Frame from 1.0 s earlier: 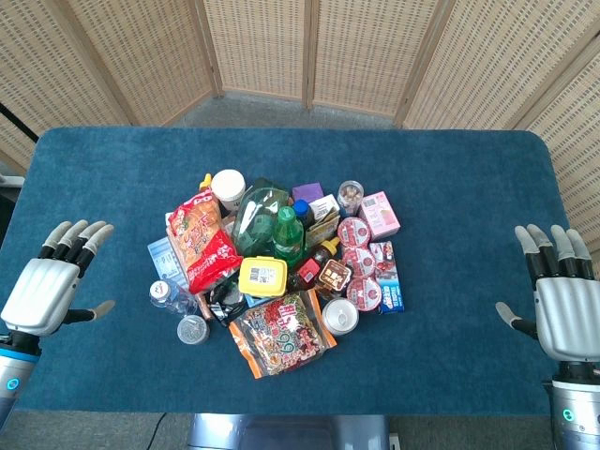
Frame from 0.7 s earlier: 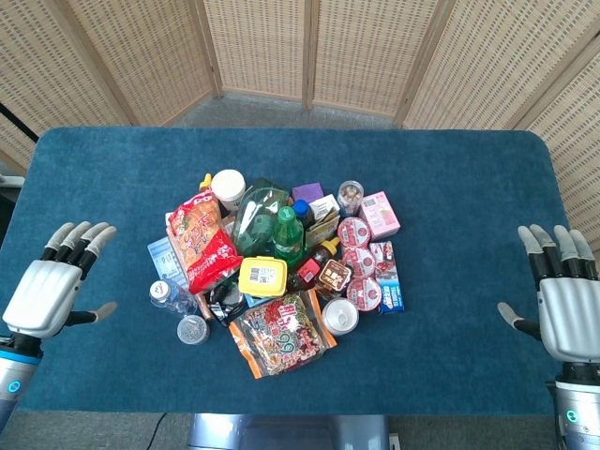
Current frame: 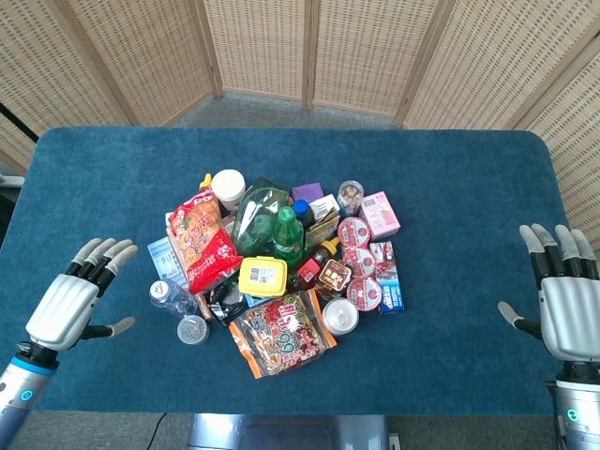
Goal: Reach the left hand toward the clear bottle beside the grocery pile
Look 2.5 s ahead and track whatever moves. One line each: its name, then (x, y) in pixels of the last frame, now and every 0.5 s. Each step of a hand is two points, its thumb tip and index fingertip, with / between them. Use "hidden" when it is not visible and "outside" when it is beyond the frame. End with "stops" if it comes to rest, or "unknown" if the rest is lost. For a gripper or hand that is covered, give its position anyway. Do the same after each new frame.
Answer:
left hand: (133, 319)/(136, 247) (134, 326)/(136, 258) (154, 318)/(156, 251) (169, 315)/(167, 250) (182, 311)/(179, 252) (181, 305)/(177, 276)

